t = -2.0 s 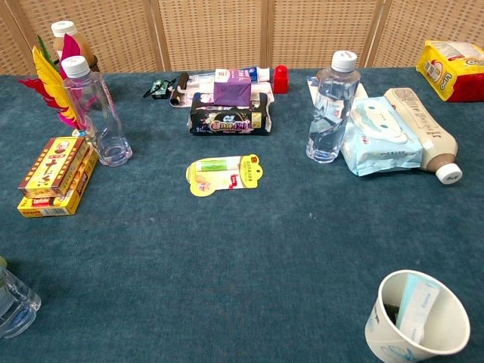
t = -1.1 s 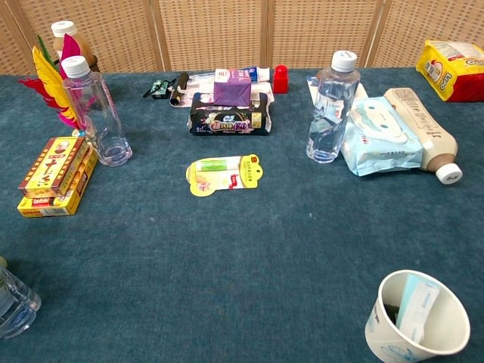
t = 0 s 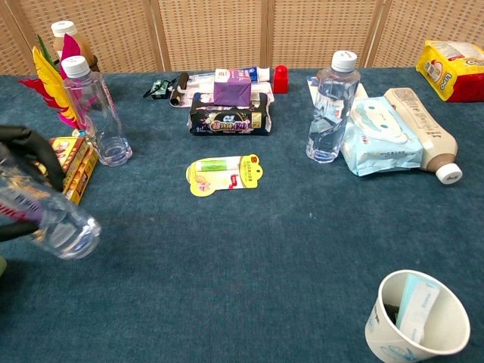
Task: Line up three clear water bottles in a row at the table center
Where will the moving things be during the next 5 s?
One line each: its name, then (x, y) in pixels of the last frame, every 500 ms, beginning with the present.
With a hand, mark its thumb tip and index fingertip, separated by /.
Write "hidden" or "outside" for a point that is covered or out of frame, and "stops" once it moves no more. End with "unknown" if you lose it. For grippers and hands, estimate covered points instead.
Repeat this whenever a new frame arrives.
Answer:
clear water bottle: (36, 206) (135, 166) (203, 169) (212, 185) stops
left robot hand: (38, 225)/(60, 189) (151, 191)/(168, 162) (219, 194)/(231, 167) (217, 218)/(247, 170) (183, 212)/(226, 106) (83, 167)/(127, 66) (0, 121)/(39, 31) outside outside outside outside
right robot hand: outside outside outside outside outside outside outside outside (450, 103)/(412, 26) (391, 103)/(359, 45) (355, 113)/(331, 65)

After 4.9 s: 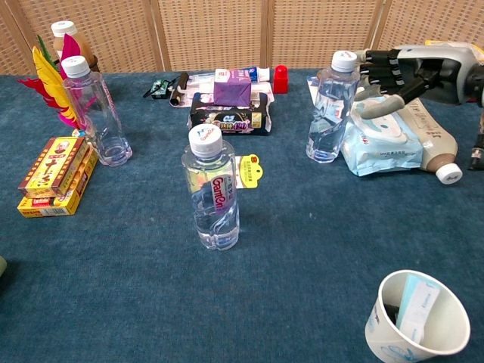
clear water bottle: (332, 108) (331, 112) (334, 106) (356, 126) (354, 158) (333, 186) (327, 181) (322, 182) (321, 190) (320, 195) (320, 197)
right robot hand: (361, 114)/(335, 61) (330, 110)/(313, 83) (334, 96)/(323, 74) (367, 115)/(334, 100) (365, 159)/(331, 137) (341, 188)/(311, 163) (332, 185)/(306, 159) (333, 181)/(294, 142) (340, 185)/(290, 130) (356, 187)/(294, 112) (443, 180)/(340, 76)

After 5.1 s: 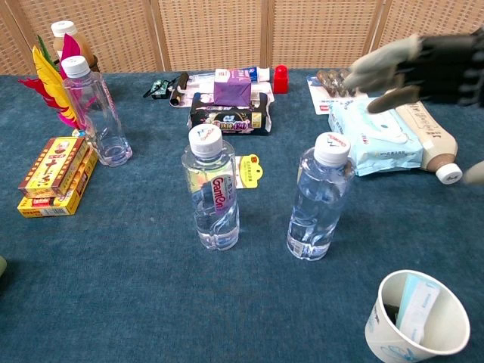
clear water bottle: (97, 113) (97, 113) (97, 113) (97, 113) (97, 113) (97, 113) (98, 112) (94, 107) (90, 100) (89, 105) (102, 147)
left robot hand: outside outside outside outside (24, 178)/(55, 91) (57, 166)/(79, 88) (86, 152)/(100, 87) (93, 127)/(106, 89) (88, 111)/(103, 86) (83, 117)/(104, 84) (94, 158)/(122, 120)

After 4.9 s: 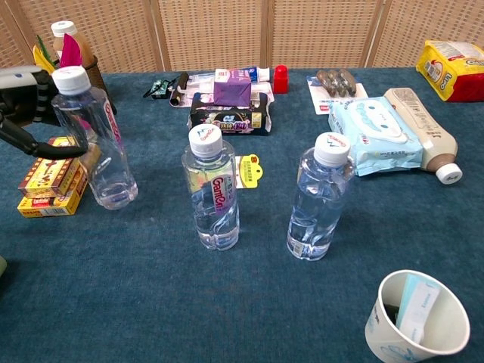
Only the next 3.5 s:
clear water bottle: (95, 139) (126, 170) (132, 178) (131, 179) (127, 176) stops
left robot hand: (86, 150)/(114, 113) (118, 184)/(147, 144) (125, 193)/(155, 154) (125, 197)/(157, 157) (119, 197)/(157, 141) (88, 184)/(131, 112) outside outside

